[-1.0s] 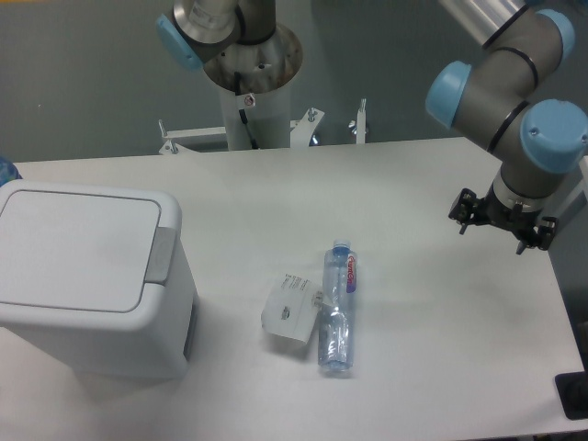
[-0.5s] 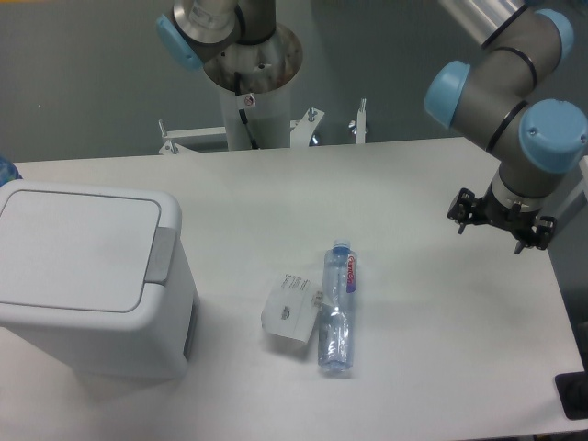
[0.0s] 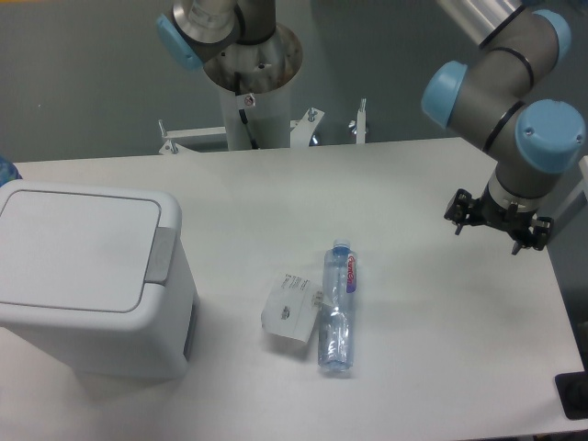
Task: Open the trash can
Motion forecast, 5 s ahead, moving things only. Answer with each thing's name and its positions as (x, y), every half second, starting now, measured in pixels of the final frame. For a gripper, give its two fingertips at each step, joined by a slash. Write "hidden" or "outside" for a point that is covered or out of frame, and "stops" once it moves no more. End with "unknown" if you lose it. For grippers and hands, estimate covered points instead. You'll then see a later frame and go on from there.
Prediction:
white trash can lid: (75, 250) (75, 250) (75, 250) (75, 250) (75, 250) (75, 250) (75, 250) (75, 250) (73, 247) (42, 231) (7, 217)
gripper: (514, 247)/(462, 229) (497, 252)/(444, 235) (460, 272)/(404, 263) (430, 289)/(368, 289) (369, 300)/(304, 301) (289, 289)/(216, 283) (243, 270)/(171, 260) (242, 270)/(172, 260) stops

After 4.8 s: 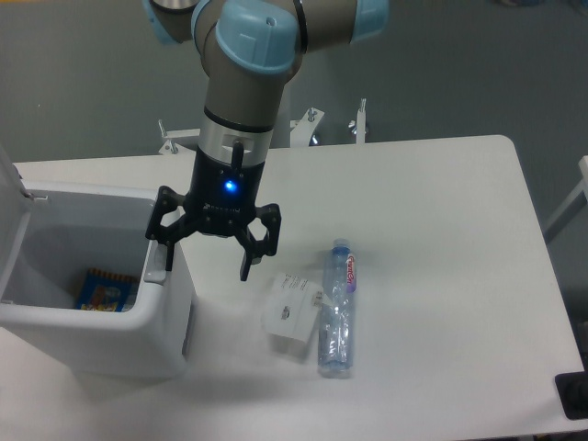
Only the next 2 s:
gripper: (242, 274)/(173, 265) (295, 272)/(226, 269) (427, 263)/(362, 265) (493, 252)/(435, 253) (484, 271)/(430, 257)

